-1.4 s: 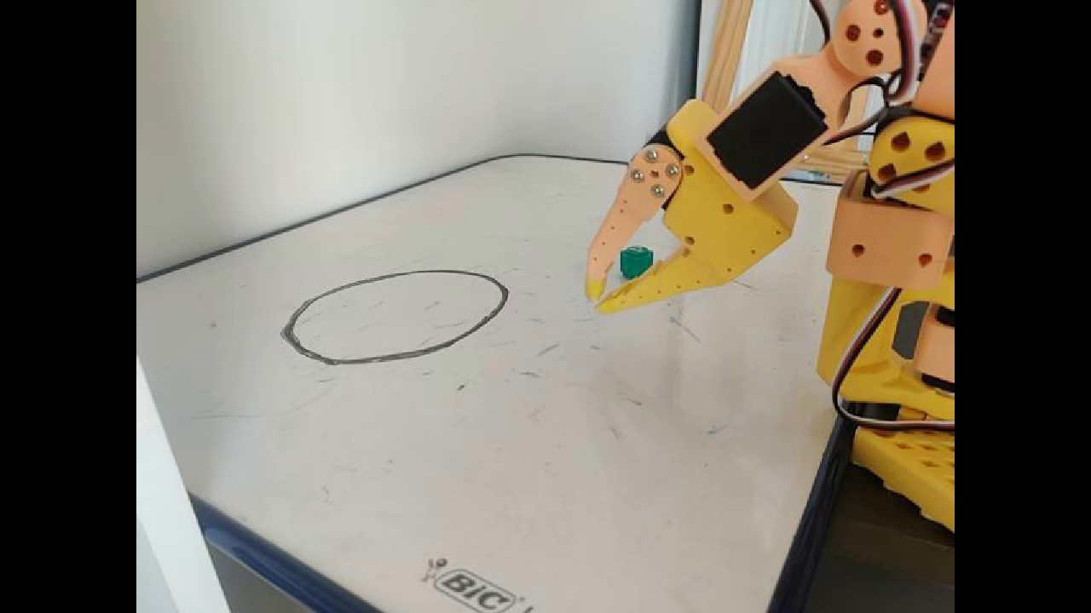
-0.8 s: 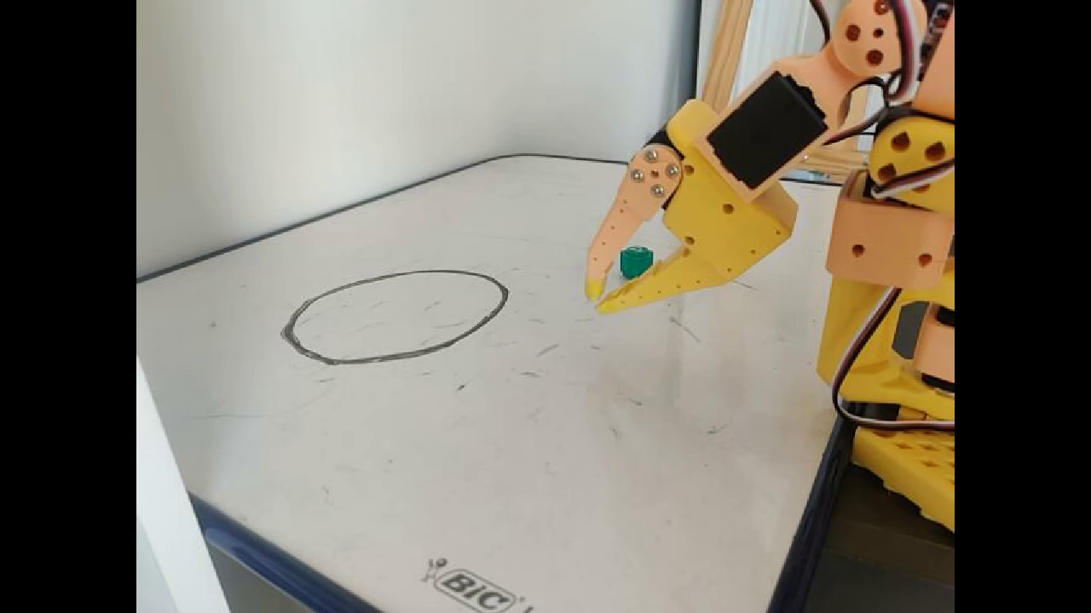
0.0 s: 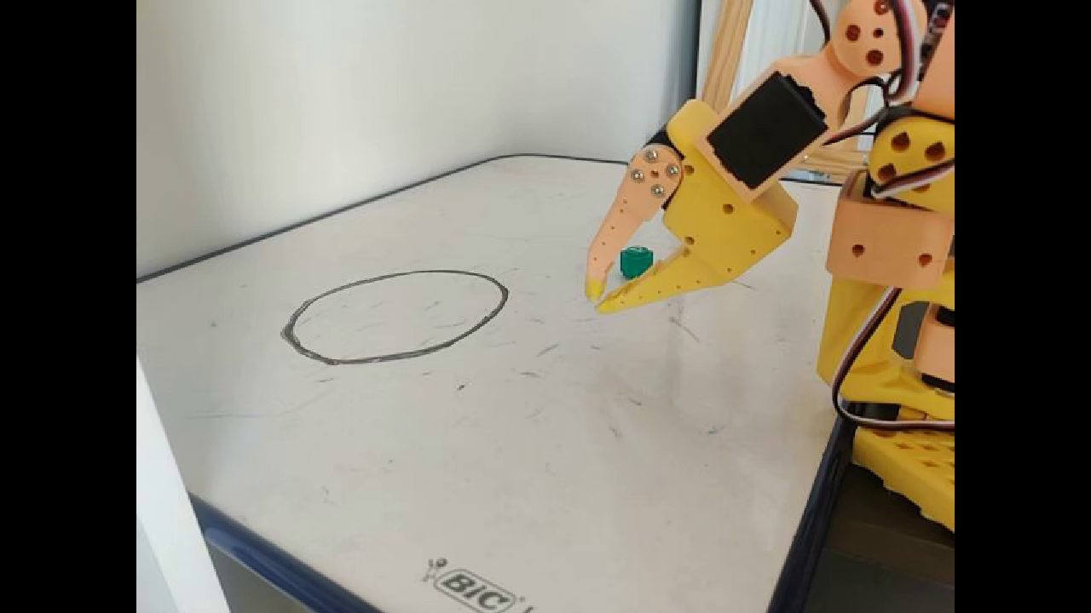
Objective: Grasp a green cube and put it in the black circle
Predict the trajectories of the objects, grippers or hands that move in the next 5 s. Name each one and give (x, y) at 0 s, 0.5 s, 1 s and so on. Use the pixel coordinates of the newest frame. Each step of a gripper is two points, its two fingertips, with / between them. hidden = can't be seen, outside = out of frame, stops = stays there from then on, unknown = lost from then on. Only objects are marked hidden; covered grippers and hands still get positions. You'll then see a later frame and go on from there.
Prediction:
green cube: (636, 262) (636, 262) (636, 262) (636, 262) (636, 262) (636, 262) (636, 262) (638, 262) (637, 247) (556, 184) (393, 131)
gripper: (598, 297)/(597, 297) (598, 297)/(597, 297) (598, 297)/(597, 297) (615, 200)/(614, 199) (627, 166)/(598, 156) (645, 197)/(613, 194) (653, 242)/(621, 241) (654, 259)/(623, 259) (657, 268)/(643, 268) (587, 152)/(572, 150) (411, 144)/(394, 137)

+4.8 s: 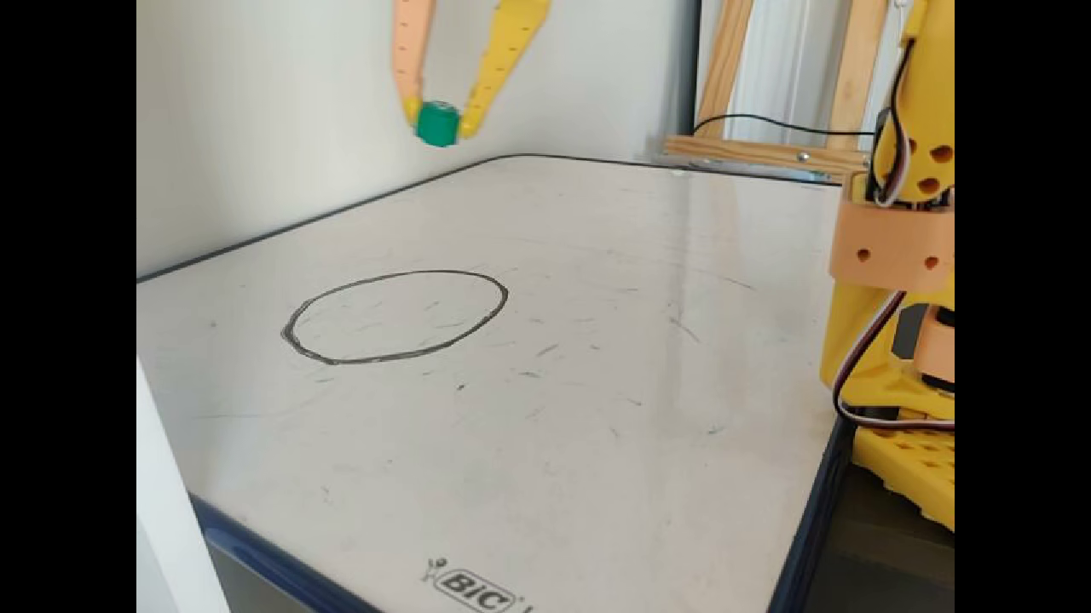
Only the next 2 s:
green cube: (438, 123) (390, 176) (385, 252) (390, 274) (399, 287)
gripper: (483, 142)/(465, 137) (382, 207)/(366, 202) (405, 257)/(390, 253) (409, 281)/(395, 277) (414, 289)/(400, 286)

